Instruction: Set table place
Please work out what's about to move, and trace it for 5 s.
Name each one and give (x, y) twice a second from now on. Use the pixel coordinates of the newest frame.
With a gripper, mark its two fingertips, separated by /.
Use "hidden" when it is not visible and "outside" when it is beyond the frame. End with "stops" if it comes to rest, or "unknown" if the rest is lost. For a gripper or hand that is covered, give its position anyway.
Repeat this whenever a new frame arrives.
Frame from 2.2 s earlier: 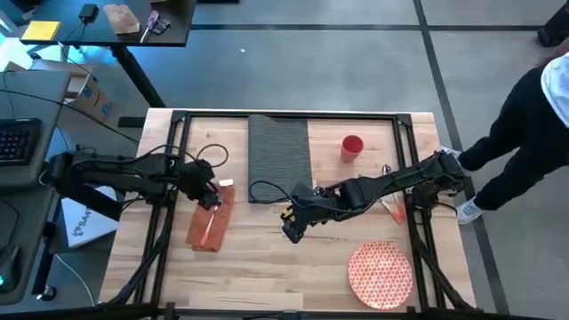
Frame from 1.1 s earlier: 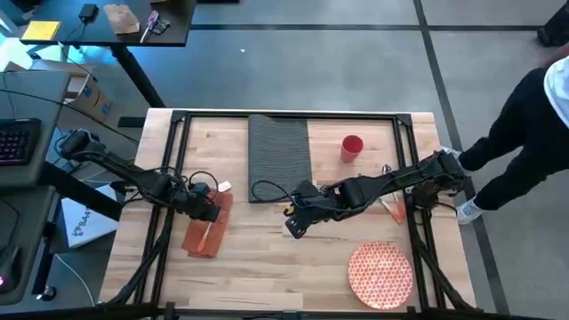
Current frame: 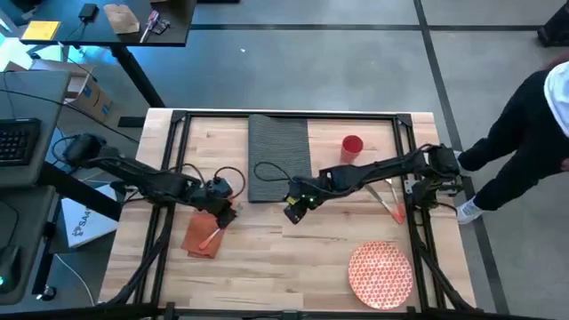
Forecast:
fork with orange handle: (217, 231) (216, 234) (215, 239) (214, 243) (213, 241) (217, 229) (212, 233) (207, 233) stops
left gripper: (229, 221)/(234, 216) (225, 223)/(230, 218) (219, 224)/(224, 221) (212, 225)/(217, 222) (207, 217)/(213, 215) (211, 207)/(216, 205) (209, 211)/(216, 209) (211, 213)/(218, 210) (214, 208)/(221, 205) (222, 205)/(230, 201) (255, 219)/(259, 209)
right gripper: (285, 212)/(290, 217) (287, 219)/(291, 223) (288, 224)/(293, 228) (289, 228)/(293, 232) (289, 227)/(293, 232) (288, 227)/(293, 231) (288, 227)/(293, 231) (288, 227)/(293, 231) (290, 227)/(295, 231) (295, 225)/(299, 229) (307, 214)/(311, 219)

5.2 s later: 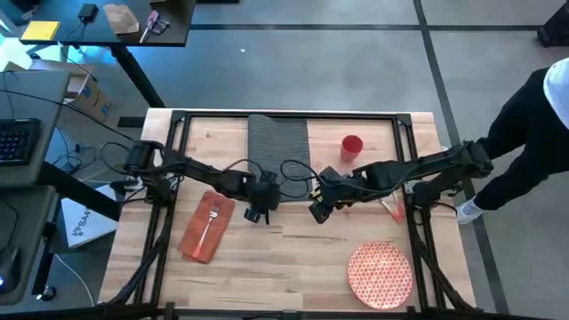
gray ribbed placemat: (279, 159) (277, 159) (262, 167) (259, 171) (266, 180) (290, 188) (291, 191) (292, 194) (293, 196) (293, 199) (295, 211)
left gripper: (267, 224)/(270, 212) (268, 221)/(269, 213) (248, 197)/(250, 191) (241, 177)/(242, 172) (239, 178)/(239, 173) (243, 192)/(242, 186) (250, 207)/(250, 202) (258, 223)/(259, 218) (250, 233)/(253, 229) (225, 235)/(228, 231) (225, 231)/(229, 228)
right gripper: (311, 211)/(316, 215) (312, 211)/(317, 215) (292, 212)/(297, 219) (268, 213)/(273, 221) (274, 223)/(277, 227) (298, 236)/(301, 241) (300, 240)/(303, 244) (301, 244)/(305, 248) (293, 235)/(296, 238) (274, 214)/(278, 217) (278, 229)/(282, 233)

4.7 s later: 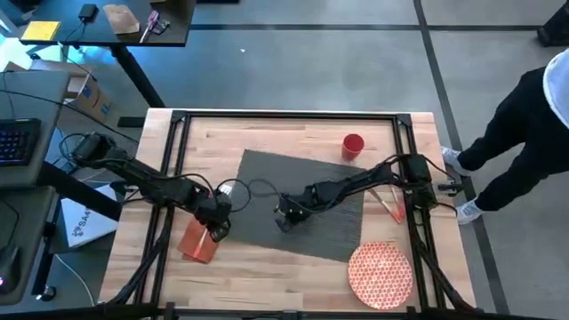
orange cloth napkin: (206, 227) (206, 226) (202, 223) (196, 220) stops
fork with orange handle: (205, 233) (206, 231) (203, 228) (197, 224) stops
gray ribbed placemat: (294, 204) (296, 216) (294, 217) (290, 211) (286, 217) stops
red and white patterned plate: (380, 276) (384, 278) (386, 279) (386, 279) (386, 279) (386, 279) (386, 279) (386, 279) (386, 279) (386, 279) (387, 290)
left gripper: (224, 236)/(228, 232) (226, 228)/(230, 225) (223, 220)/(227, 217) (219, 215)/(222, 212) (228, 220)/(231, 216) (242, 226)/(245, 222) stops
right gripper: (277, 221)/(281, 225) (279, 235)/(283, 238) (278, 237)/(281, 241) (273, 231)/(277, 234) (277, 236)/(280, 240) (300, 238)/(304, 242) (300, 228)/(303, 232) (329, 234)/(340, 238) (348, 244)/(361, 247) (362, 252)/(373, 252) (371, 260)/(374, 260)

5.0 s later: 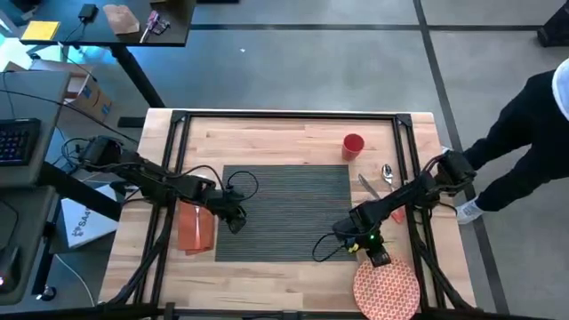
red and white patterned plate: (387, 290) (350, 288) (293, 253) (278, 218) (280, 207) (283, 207) (285, 209) (283, 212) (281, 216) stops
left gripper: (241, 227)/(244, 223) (241, 227)/(244, 223) (240, 228)/(243, 224) (234, 233)/(238, 229) (232, 237)/(236, 233) (232, 237)/(236, 234) (233, 237)/(236, 234) (231, 239)/(235, 235) (229, 241)/(232, 237) (226, 240)/(230, 236) (223, 236)/(227, 233)
right gripper: (371, 260)/(374, 260) (350, 259)/(354, 260) (309, 231)/(312, 233) (302, 210)/(303, 213) (303, 207)/(304, 210) (305, 210)/(305, 212) (311, 213)/(313, 217) (315, 220)/(317, 224) (317, 228)/(319, 232) stops

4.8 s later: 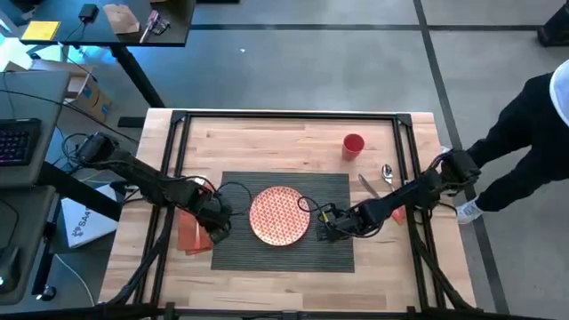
orange cloth napkin: (196, 220) (199, 221) (203, 222) (206, 222) (209, 222) (209, 222) (210, 222) (208, 222) stops
fork with orange handle: (197, 224) (201, 226) (205, 226) (209, 226) (212, 226) (212, 226) (212, 225) (210, 225) stops
left gripper: (224, 237)/(228, 234) (222, 235)/(226, 231) (225, 226)/(229, 223) (229, 218)/(232, 215) (231, 211)/(235, 207) (231, 209)/(235, 205) (236, 207)/(239, 204) (239, 207)/(242, 203) (239, 208)/(243, 205) (243, 210)/(246, 206) (245, 211)/(249, 206)
right gripper: (317, 232)/(320, 236) (317, 231)/(319, 235) (317, 231)/(319, 235) (317, 232)/(319, 235) (317, 232)/(319, 236) (317, 232)/(319, 236) (322, 231)/(325, 235) (326, 230)/(328, 233) (329, 225)/(332, 227) (351, 209)/(358, 207) (368, 198)/(377, 193)

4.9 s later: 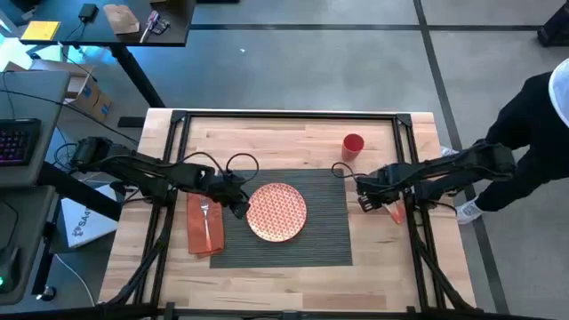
knife with orange handle: (380, 199) (372, 208) (340, 212) (318, 218) (309, 221) stops
right gripper: (368, 197)/(379, 191) (367, 202)/(372, 201) (338, 208)/(341, 208) (316, 212)/(320, 212) (306, 216)/(312, 215) (319, 209)/(328, 208) (353, 194)/(363, 192) (382, 182)/(392, 179) (386, 183)/(395, 180) (387, 184)/(391, 183) (383, 184)/(388, 183)

